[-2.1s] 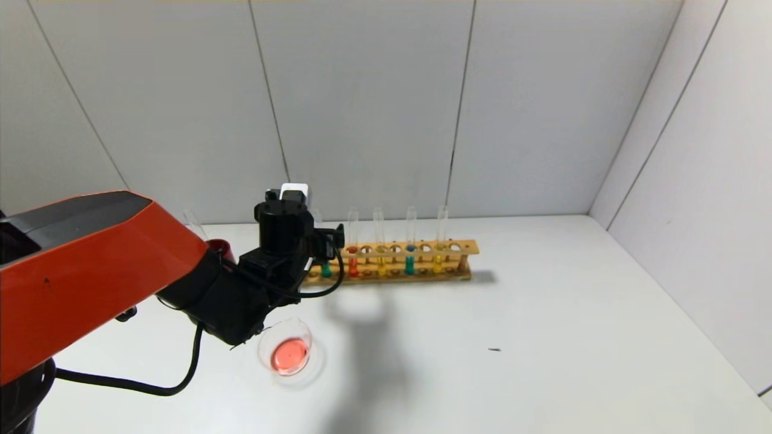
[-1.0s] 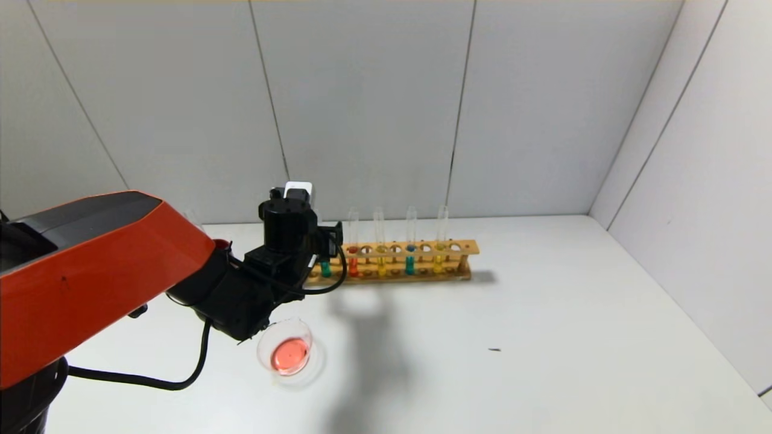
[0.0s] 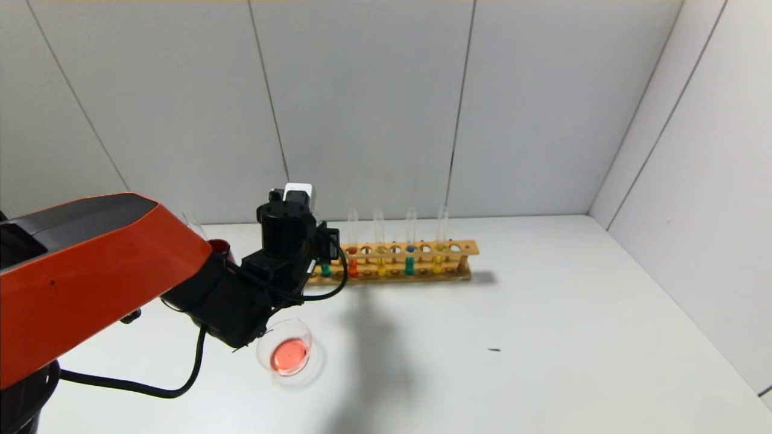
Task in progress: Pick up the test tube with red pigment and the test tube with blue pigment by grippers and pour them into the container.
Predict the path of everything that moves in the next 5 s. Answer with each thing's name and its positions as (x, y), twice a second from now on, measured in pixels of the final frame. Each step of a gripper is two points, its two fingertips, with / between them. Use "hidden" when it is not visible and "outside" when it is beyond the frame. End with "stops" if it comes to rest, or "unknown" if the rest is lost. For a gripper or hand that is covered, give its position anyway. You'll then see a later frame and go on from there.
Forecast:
test tube with blue pigment: (322, 242) (320, 230) (319, 211) (306, 201) (267, 213) (235, 238) (215, 289) (195, 340) (189, 370) (194, 382) (203, 384)
robot's left gripper: (315, 228)/(323, 229) (313, 217)/(321, 218) (313, 194)/(322, 194) (310, 171)/(319, 171) (276, 172)/(286, 173) (219, 210)/(231, 212) (192, 257)/(204, 261) (207, 303)/(217, 309) (216, 341)/(225, 348) (225, 358)/(232, 366) (233, 354)/(240, 362)

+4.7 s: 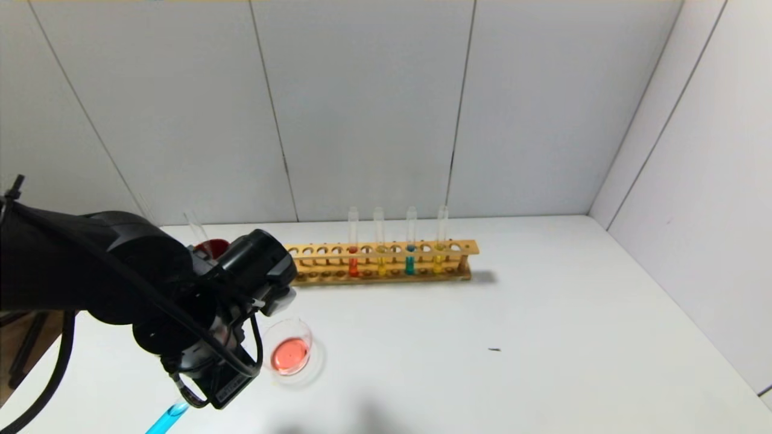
test tube with blue pigment: (197, 387) (208, 382) (216, 376) (219, 371) (213, 364) (206, 357) (202, 355) (201, 351) (200, 341) (202, 334) (203, 330)
robot's left gripper: (223, 361)/(230, 369) (244, 349)/(250, 357) (252, 343)/(257, 351) (254, 343)/(259, 351) (252, 340)/(256, 348) (249, 331)/(252, 339) (242, 335)/(246, 344) (240, 335)/(243, 344) (244, 335)/(246, 344) (247, 338)/(249, 348) (248, 340)/(249, 350)

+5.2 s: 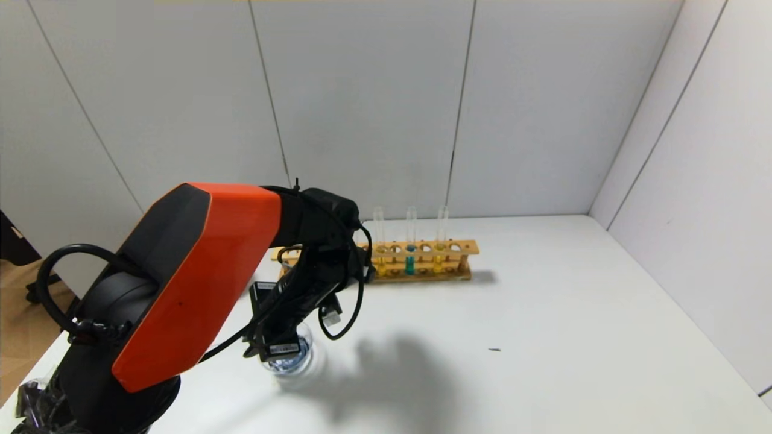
test tube with blue pigment: (204, 329) (206, 329) (207, 330) (203, 354) (201, 377) stops
robot's left gripper: (249, 342)/(250, 352) (251, 342)/(253, 352) (253, 344)/(255, 354) (252, 339)/(256, 348) (245, 344)/(251, 354) (248, 348)/(253, 357) (251, 352)/(256, 361) (252, 362)/(256, 372) stops

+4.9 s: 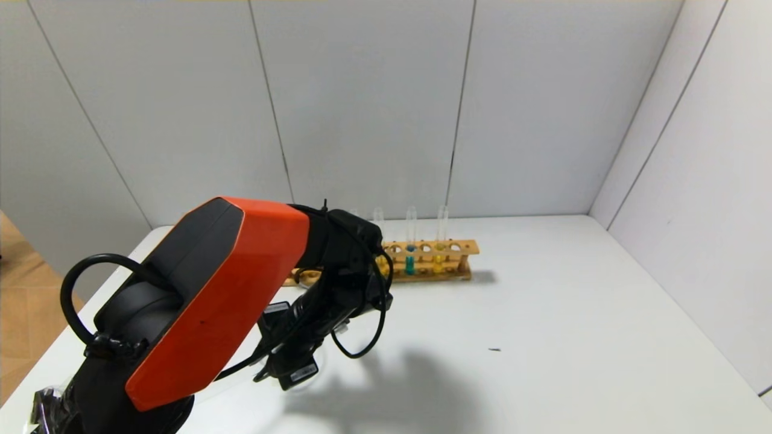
test tube with blue pigment: (203, 380) (203, 377) (192, 346) (201, 284) (196, 226) (193, 209) (194, 210) (199, 221) (204, 232) (211, 245) (215, 251)
robot's left gripper: (255, 365)/(259, 375) (256, 357)/(260, 367) (240, 313)/(247, 322) (228, 242)/(238, 246) (202, 190)/(212, 190) (189, 175)/(199, 174) (190, 180)/(199, 180) (197, 198)/(206, 197) (202, 214)/(210, 213) (204, 229)/(212, 228) (201, 233)/(211, 232)

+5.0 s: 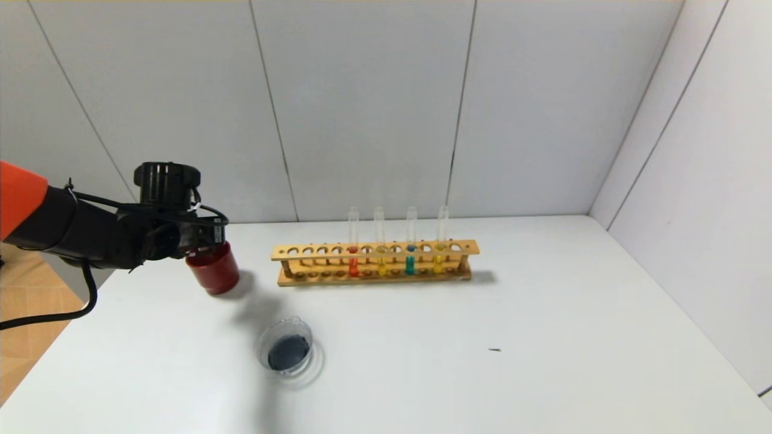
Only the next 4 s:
robot's left gripper: (201, 233)/(211, 232) (178, 225)/(222, 221) (139, 204)/(203, 203) (37, 204)/(131, 209) outside outside outside outside outside

